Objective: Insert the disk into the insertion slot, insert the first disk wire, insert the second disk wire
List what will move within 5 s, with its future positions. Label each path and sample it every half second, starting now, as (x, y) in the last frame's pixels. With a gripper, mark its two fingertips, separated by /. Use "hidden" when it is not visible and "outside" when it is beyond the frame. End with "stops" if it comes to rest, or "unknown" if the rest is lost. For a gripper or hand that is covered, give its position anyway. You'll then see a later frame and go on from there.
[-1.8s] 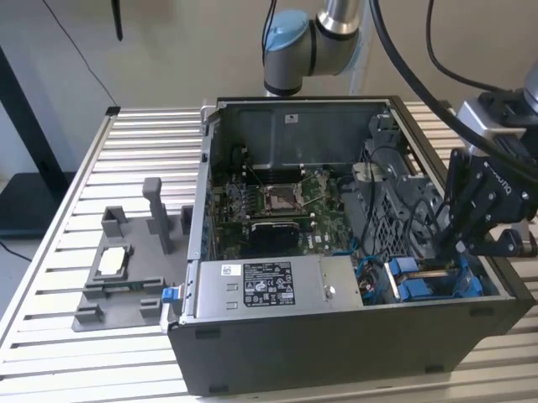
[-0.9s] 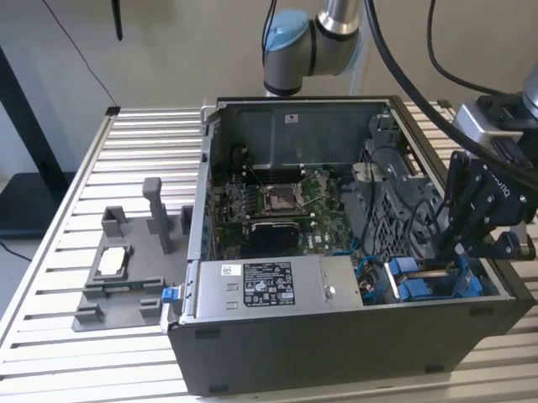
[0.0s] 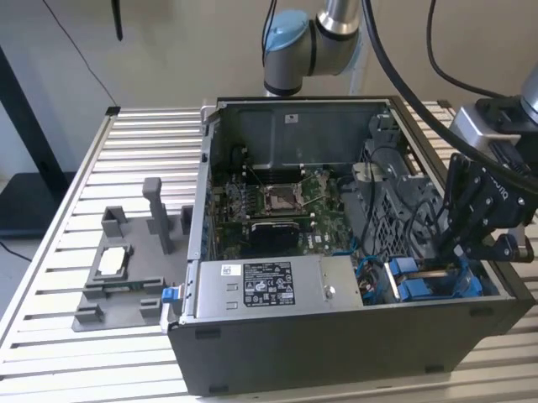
black Robotiq gripper: (441, 259)/(437, 252) (441, 260)/(437, 253) (441, 262)/(436, 253) (441, 263)/(436, 251) (443, 261)/(437, 247) (451, 249)/(444, 233) (460, 236)/(451, 218) (463, 226)/(453, 209) (463, 225)/(453, 208) (465, 223)/(455, 209) (463, 219)/(456, 212)

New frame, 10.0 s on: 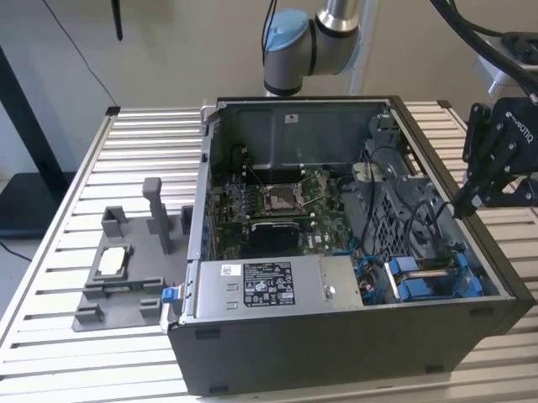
black disk cable: (428, 218) (425, 218) (422, 217) (419, 216) (417, 216) (413, 214) (410, 213) (408, 212) (405, 213) (403, 215) (403, 217)
black Robotiq gripper: (457, 217)/(453, 205) (455, 215)/(451, 204) (452, 214)/(448, 203) (449, 213)/(446, 202) (447, 212)/(444, 201) (442, 209)/(438, 198) (437, 206)/(434, 196) (433, 204)/(430, 194) (428, 207)/(425, 197) (427, 213)/(424, 203) (427, 216)/(423, 206)

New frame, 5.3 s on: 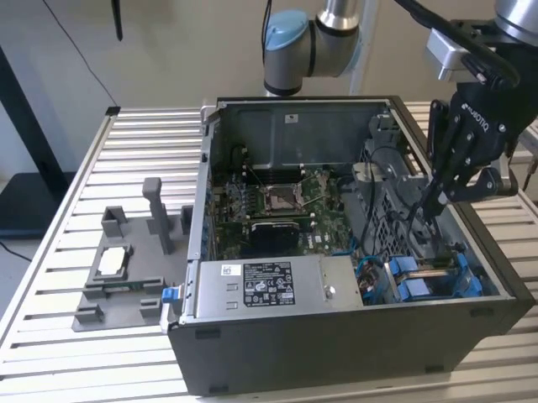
black disk cable: (403, 218) (404, 219) (405, 220) (406, 221) (407, 223) (408, 225) (408, 227) (409, 229) stops
black Robotiq gripper: (426, 218)/(423, 208) (427, 221)/(424, 211) (428, 223)/(424, 213) (428, 225)/(425, 215) (429, 230)/(426, 219) (430, 238)/(426, 227) (432, 242)/(427, 231) (432, 247)/(428, 236) (433, 249)/(429, 239) stops

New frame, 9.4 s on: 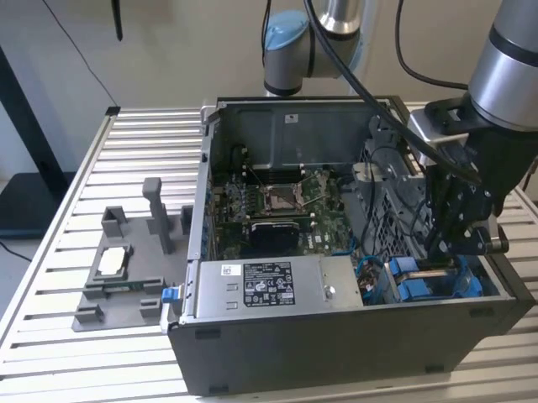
black Robotiq gripper: (430, 259)/(427, 249) (430, 259)/(427, 249) (430, 259)/(427, 249) (430, 259)/(427, 249) (430, 259)/(427, 249) (429, 260)/(426, 249) (429, 260)/(425, 250) (429, 261)/(424, 250) (432, 266)/(424, 248) (433, 268)/(424, 246) (436, 258)/(426, 237)

